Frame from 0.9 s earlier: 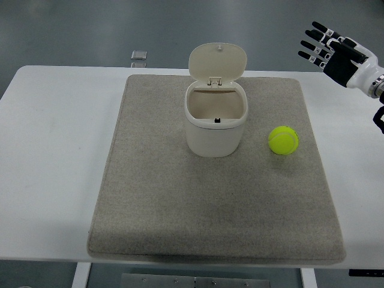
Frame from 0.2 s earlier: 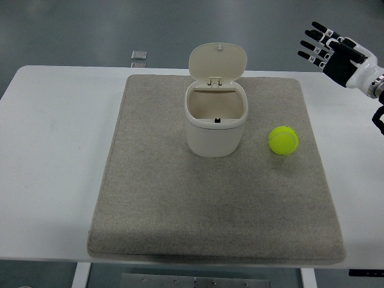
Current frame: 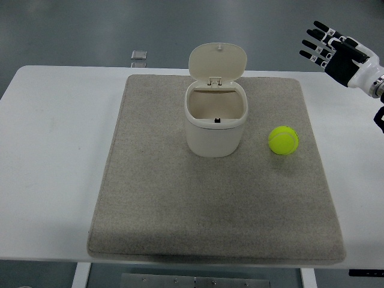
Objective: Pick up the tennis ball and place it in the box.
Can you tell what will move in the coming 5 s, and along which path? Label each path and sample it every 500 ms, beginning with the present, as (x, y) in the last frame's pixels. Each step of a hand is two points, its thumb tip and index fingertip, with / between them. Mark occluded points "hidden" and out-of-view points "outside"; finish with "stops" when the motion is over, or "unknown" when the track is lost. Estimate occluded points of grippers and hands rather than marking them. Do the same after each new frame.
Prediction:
black and white robot hand: (332, 43)/(314, 22) (330, 45)/(312, 24) (327, 47)/(310, 21) (304, 60)/(302, 30) (297, 88)/(290, 53) (296, 115)/(280, 77) (297, 135)/(276, 98) (292, 153)/(269, 118) (286, 157)/(265, 121) (282, 158)/(263, 126) (282, 156)/(266, 132)

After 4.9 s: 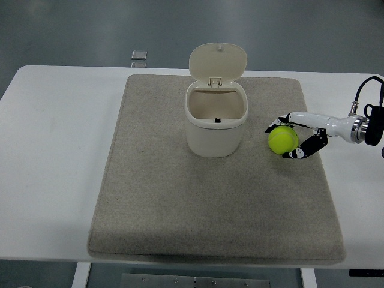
yellow tennis ball: (283, 140) (283, 141) (290, 118) (283, 94) (240, 94) (231, 94) (222, 102) (220, 122) (222, 118) stops
black and white robot hand: (282, 156)/(266, 132) (282, 156)/(266, 133) (288, 135)/(272, 111) (282, 113)/(262, 86) (242, 114)/(219, 88) (231, 113)/(210, 87) (224, 114)/(202, 85) (233, 119)/(204, 78) (260, 105)/(230, 60) (294, 73)/(279, 33) (316, 59)/(297, 27)

